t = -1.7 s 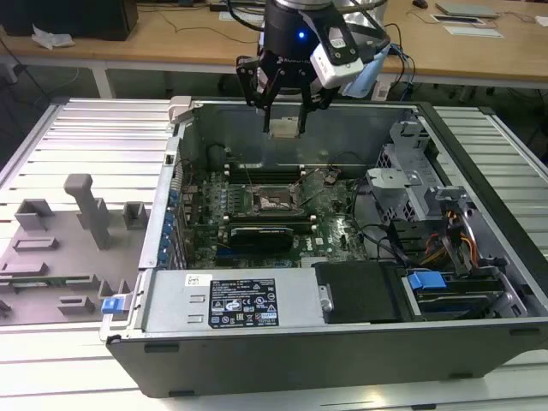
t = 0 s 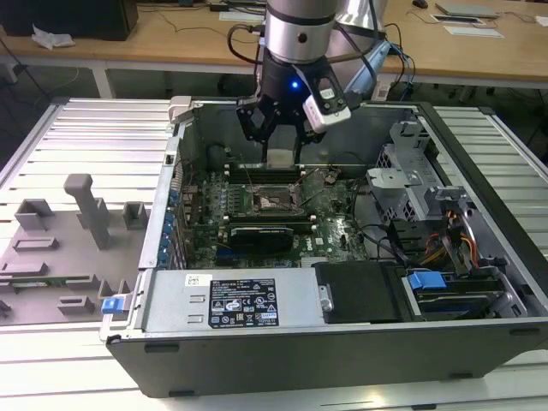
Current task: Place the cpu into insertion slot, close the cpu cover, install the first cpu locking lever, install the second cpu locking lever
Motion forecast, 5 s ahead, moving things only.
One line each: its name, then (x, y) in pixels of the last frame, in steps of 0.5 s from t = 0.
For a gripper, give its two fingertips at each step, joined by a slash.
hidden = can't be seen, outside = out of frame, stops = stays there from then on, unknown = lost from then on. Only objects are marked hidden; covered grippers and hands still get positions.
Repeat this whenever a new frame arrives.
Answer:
gripper: (294, 159)/(267, 158) (294, 163)/(267, 162) (295, 165)/(268, 162) (295, 166)/(269, 161) (296, 167)/(270, 161) (297, 168)/(271, 160) (297, 170)/(273, 160) (297, 171)/(275, 159) (298, 173)/(277, 159) stops

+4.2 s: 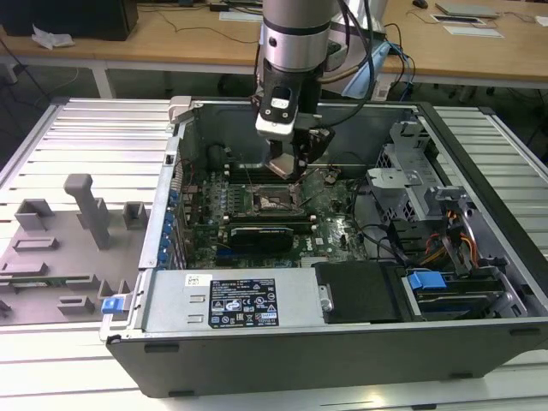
silver square CPU: (282, 165) (282, 166) (282, 166) (283, 167) (283, 168) (284, 170) (285, 173) (285, 175) (286, 177) (285, 180) (283, 182)
gripper: (297, 173)/(278, 159) (297, 174)/(279, 159) (297, 175)/(281, 160) (297, 177)/(283, 160) (296, 178)/(284, 160) (295, 179)/(286, 162) (297, 181)/(287, 164) (296, 185)/(288, 167) (294, 188)/(289, 170) (292, 191)/(288, 173) (289, 192)/(285, 174)

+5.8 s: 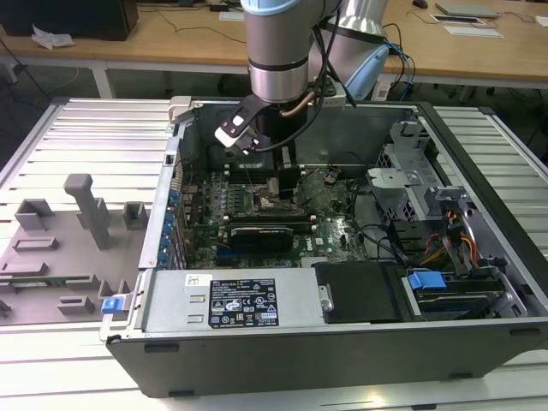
silver square CPU: (281, 186) (279, 187) (278, 188) (277, 189) (276, 191) (276, 192) (275, 194) stops
gripper: (286, 197)/(283, 180) (283, 198)/(280, 181) (281, 200)/(278, 182) (278, 202)/(276, 184) (277, 205)/(275, 188) (277, 206)/(275, 189) (277, 206)/(276, 189) (277, 208)/(275, 191) (277, 208)/(275, 190) (277, 209)/(275, 189) (278, 206)/(275, 186)

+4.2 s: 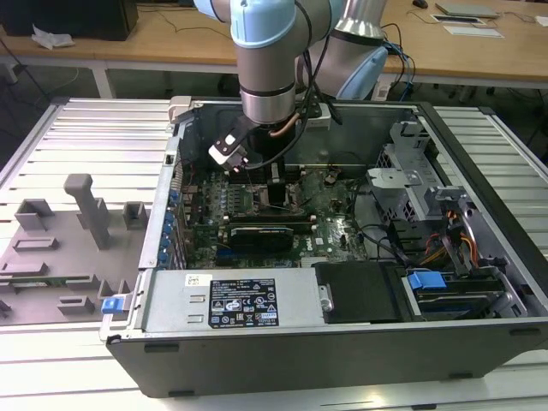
gripper: (277, 209)/(275, 189) (277, 208)/(275, 188) (278, 206)/(275, 186) (277, 204)/(275, 189) (277, 200)/(276, 194) (276, 197)/(276, 197) (275, 196)/(275, 196) (275, 193)/(275, 193) (276, 184)/(276, 184) (277, 176)/(277, 176) (277, 176)/(277, 176)

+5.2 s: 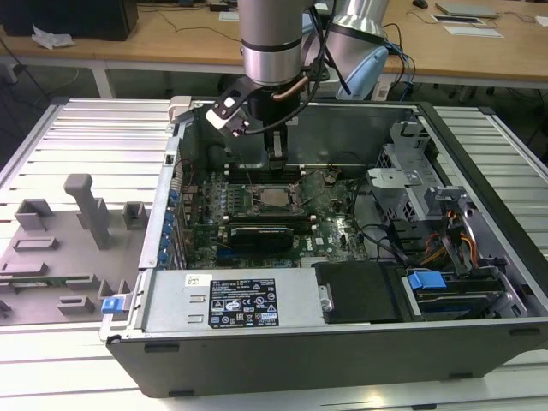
gripper: (277, 176)/(277, 176) (277, 176)/(277, 176) (278, 176)/(278, 176) (282, 176)/(282, 176) (285, 176)/(285, 176) (297, 177)/(297, 176) (304, 177)/(304, 176) (305, 175)/(305, 175) (311, 175)/(311, 175) (323, 175)/(323, 175) (333, 175)/(333, 175)

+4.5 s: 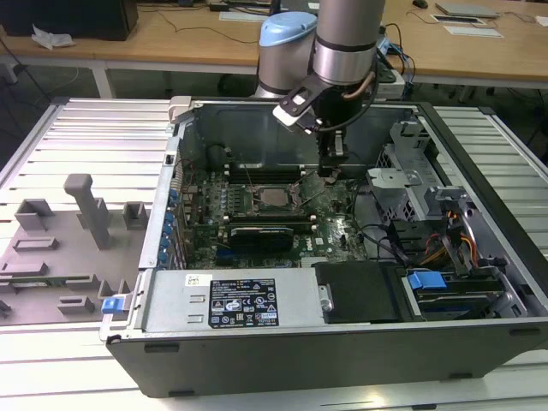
metal CPU socket cover: (310, 187) (310, 187) (310, 187) (310, 187) (310, 187) (308, 186) (306, 185) (303, 184) (298, 182) (291, 183) (283, 190)
gripper: (323, 175)/(323, 175) (333, 175)/(333, 175) (333, 179)/(333, 179) (333, 181)/(333, 181) (331, 181)/(331, 181) (325, 181)/(325, 181) (322, 181)/(322, 181) (317, 180)/(317, 180) (310, 179)/(310, 178) (303, 177)/(303, 176) (298, 176)/(298, 175)

